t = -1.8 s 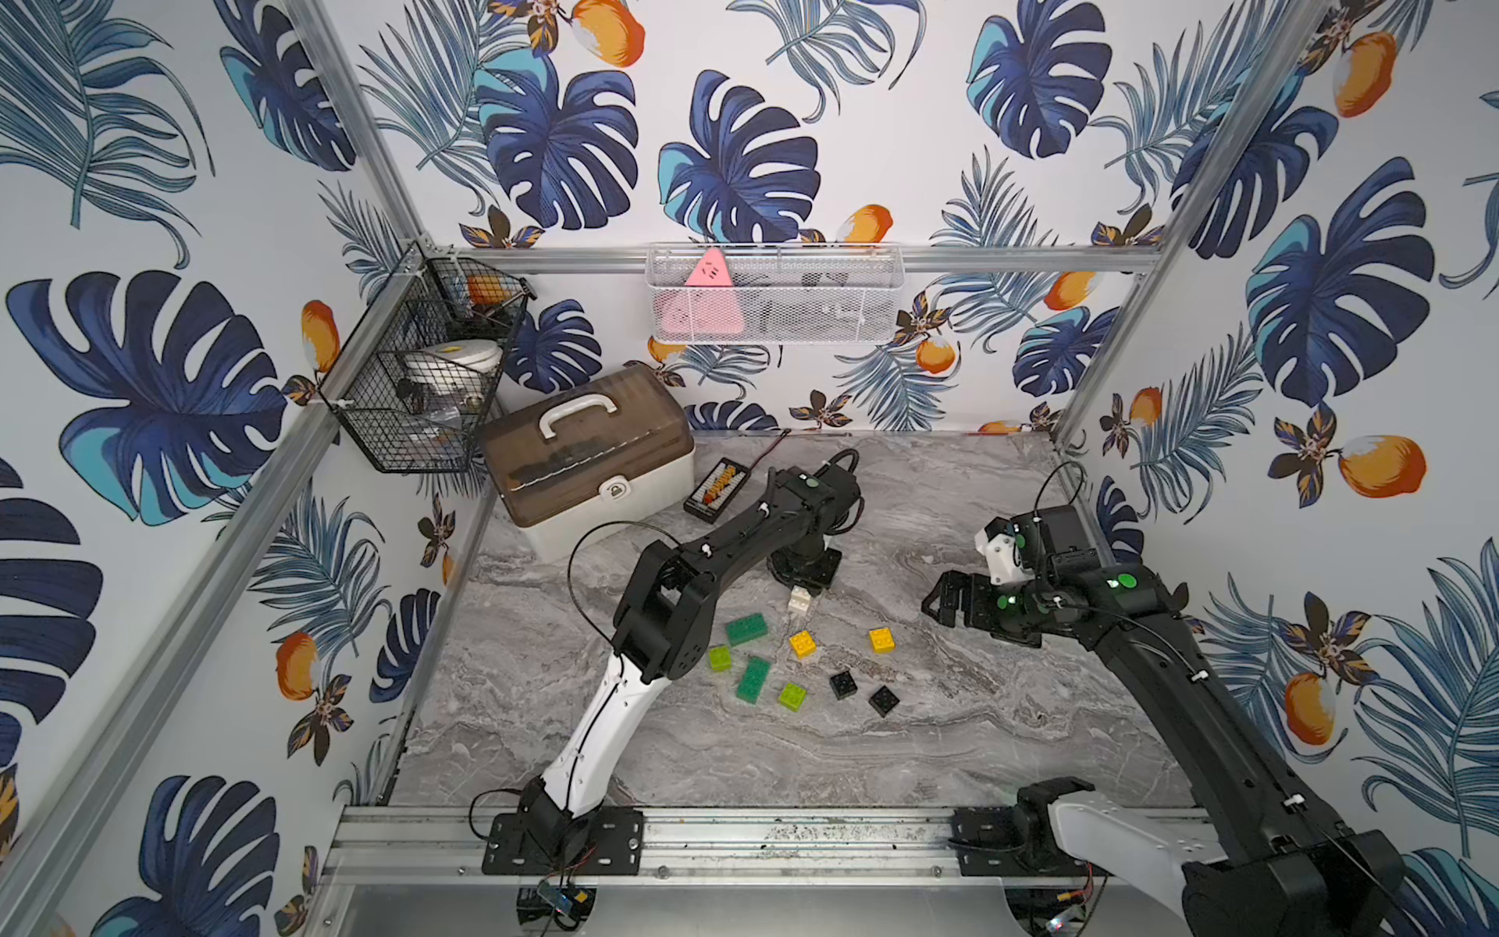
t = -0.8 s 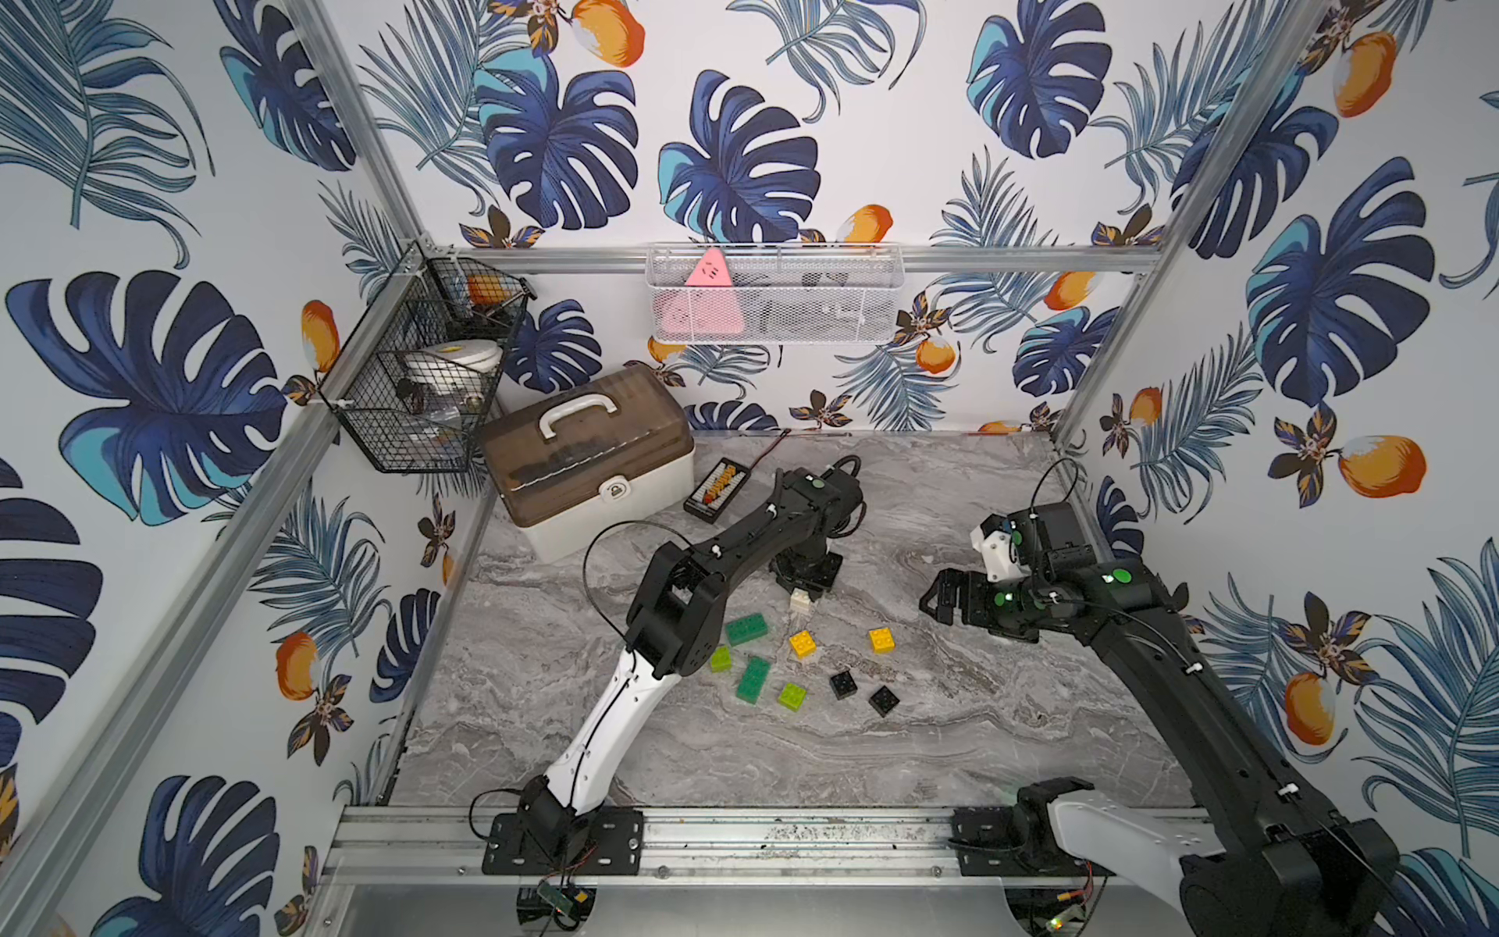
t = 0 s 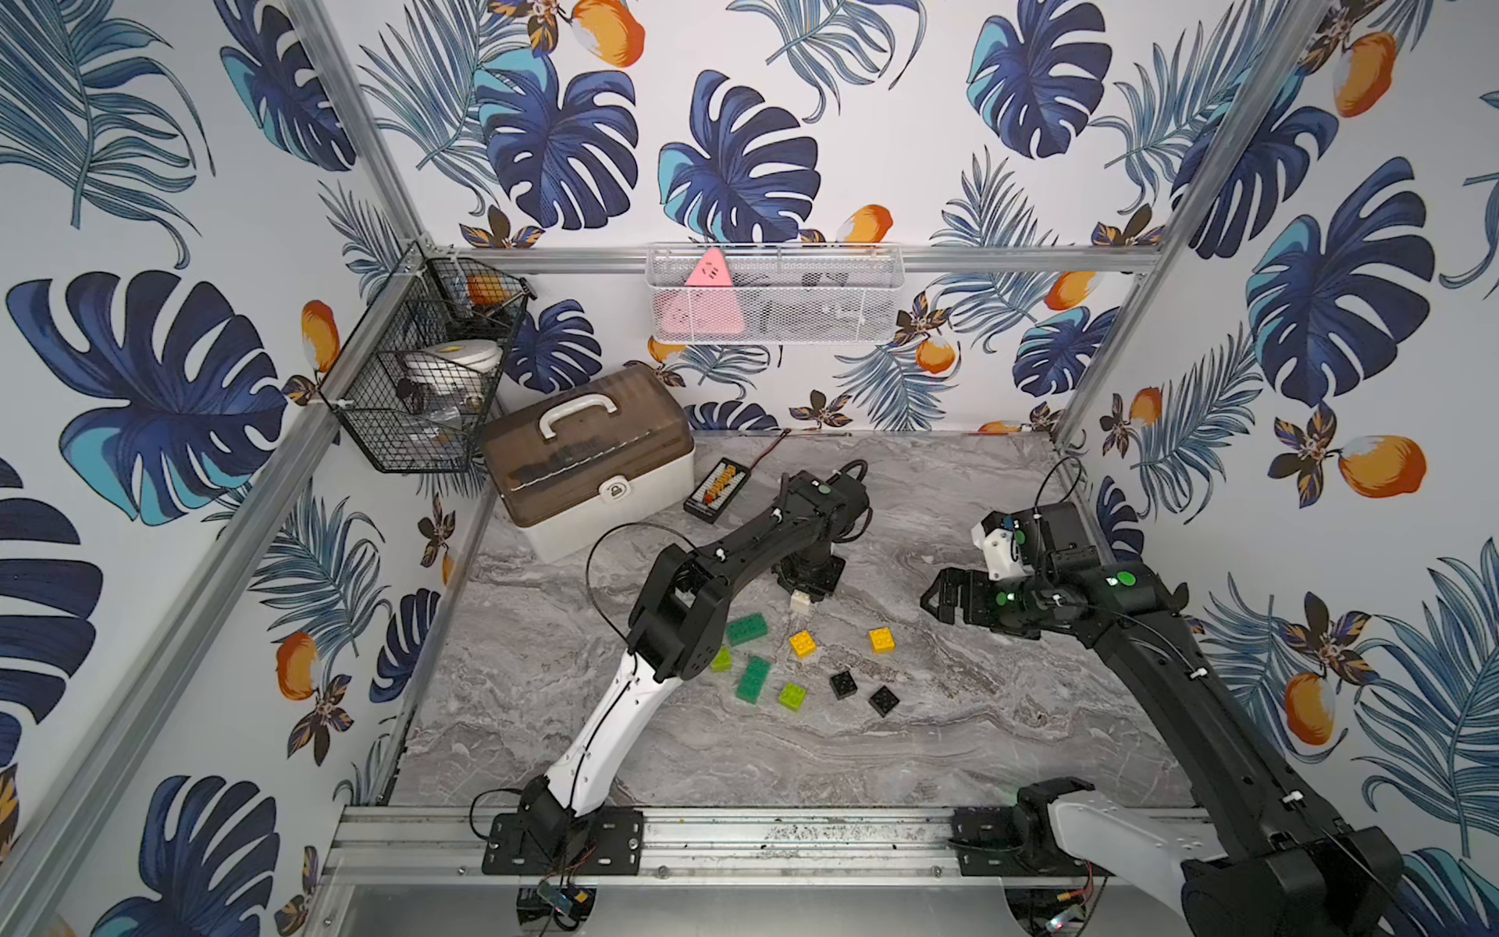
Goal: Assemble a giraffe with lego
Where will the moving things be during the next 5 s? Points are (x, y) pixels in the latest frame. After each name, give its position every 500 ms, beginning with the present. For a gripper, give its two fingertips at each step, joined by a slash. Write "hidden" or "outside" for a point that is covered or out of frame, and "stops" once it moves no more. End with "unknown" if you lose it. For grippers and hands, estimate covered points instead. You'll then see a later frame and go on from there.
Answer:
yellow square brick: (801, 644) (801, 644) (801, 644) (801, 644) (801, 644) (801, 644) hidden hidden (885, 635) stops
robot's left gripper: (797, 594)/(815, 600) (790, 578)/(831, 591) (693, 603)/(743, 607) (657, 621)/(707, 618) (654, 617)/(703, 612) (654, 617)/(703, 612) (652, 616)/(700, 610) (676, 627)/(729, 630) (694, 639)/(749, 646) stops
robot's right gripper: (922, 601)/(980, 613) (924, 597)/(981, 609) (853, 653)/(911, 643) (790, 643)/(842, 629) (778, 651)/(820, 634) (786, 649)/(811, 638) (794, 645)/(812, 637) (865, 624)/(887, 621) (880, 631)/(902, 629) stops

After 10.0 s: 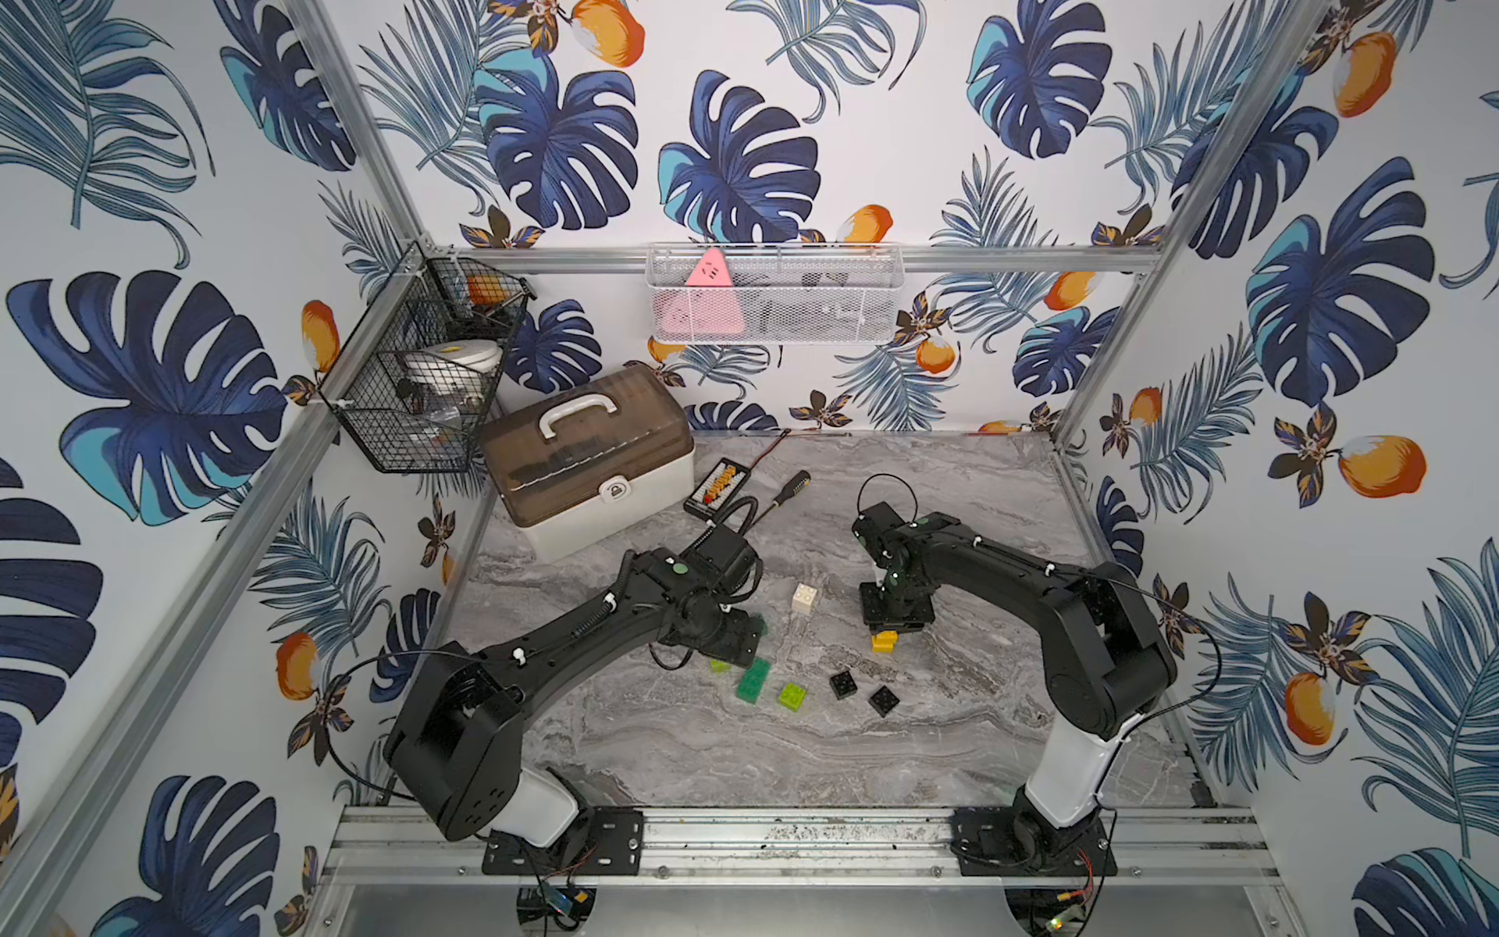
robot's left gripper: (694, 637)/(750, 653) (693, 638)/(749, 654) (695, 639)/(751, 656) (696, 639)/(751, 657) (701, 642)/(759, 657) (700, 643)/(758, 658) (697, 643)/(756, 657) (657, 655)/(715, 649) (651, 658)/(704, 639) (642, 657)/(691, 630) (642, 658)/(690, 632)
robot's right gripper: (874, 632)/(894, 632) (874, 634)/(895, 635) (887, 649)/(908, 650) (889, 655)/(910, 657) (876, 652)/(897, 653) (854, 645)/(875, 645) (829, 632)/(872, 634) (780, 646)/(825, 612) (740, 701)/(773, 653) (732, 705)/(763, 657) (737, 701)/(763, 658)

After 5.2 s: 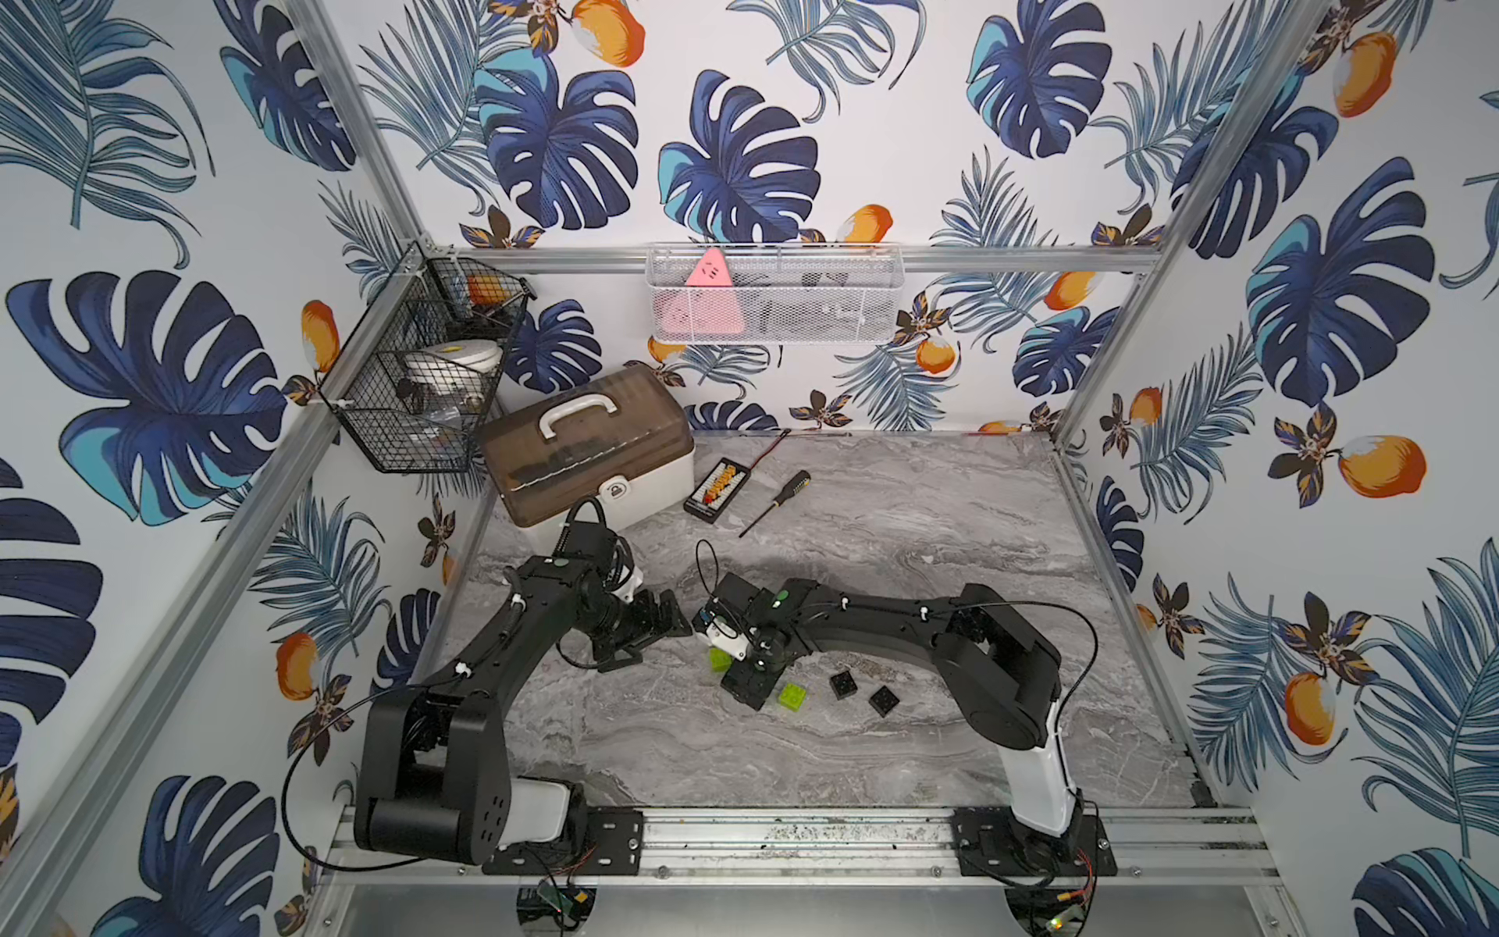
long dark green brick: hidden hidden (843, 588) (830, 591) (822, 592) stops
robot's left gripper: (642, 658)/(690, 632) (640, 649)/(690, 625) (664, 642)/(721, 635) stops
robot's right gripper: (738, 700)/(763, 659) (755, 665)/(782, 636) (817, 584)/(855, 584) (811, 584)/(850, 589) (800, 588)/(837, 598) (790, 582)/(826, 595) (796, 584)/(831, 597) stops

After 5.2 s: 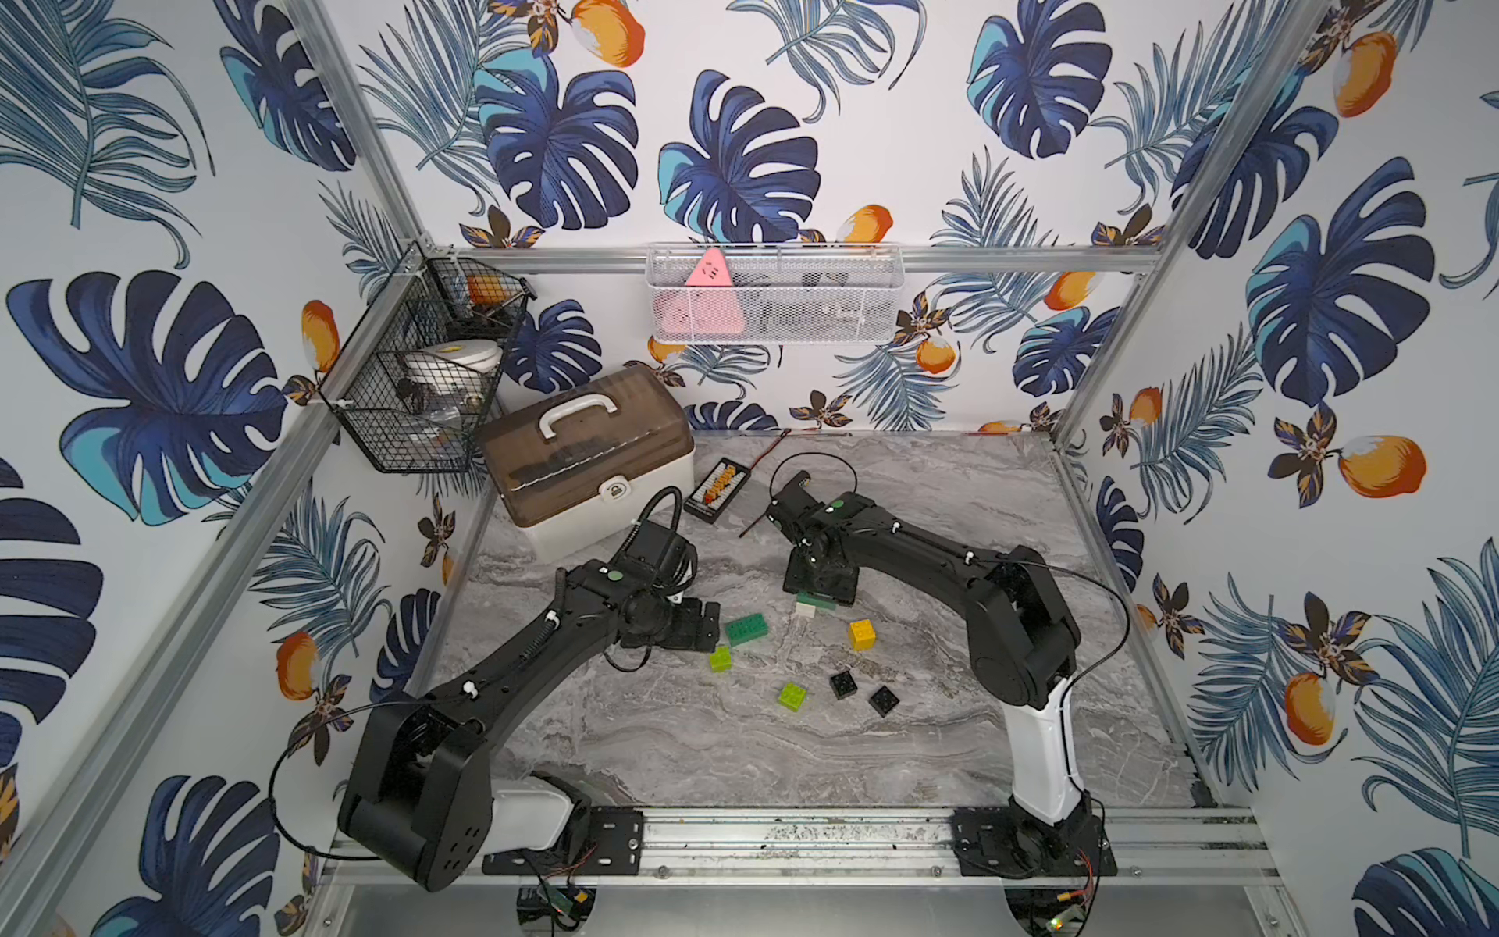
long dark green brick: (815, 597) (817, 597) (817, 597) (820, 596) (823, 595) (826, 596) (838, 608) (851, 633) stops
white square brick: (803, 609) (807, 609) (808, 609) (809, 609) (812, 609) (816, 610) (825, 620) (838, 647) stops
robot's left gripper: (662, 634)/(718, 637) (661, 635)/(717, 638) (659, 636)/(716, 639) (658, 637)/(715, 640) (658, 637)/(715, 639) (671, 636)/(728, 639) (676, 632)/(733, 638) (683, 635)/(741, 642) (684, 638)/(742, 645) stops
robot's right gripper: (800, 592)/(837, 601) (801, 594)/(839, 598) (802, 595)/(840, 597) (803, 597)/(840, 596) (805, 596)/(841, 589) (806, 596)/(841, 587) (817, 603)/(855, 599) (826, 630)/(866, 627) stops

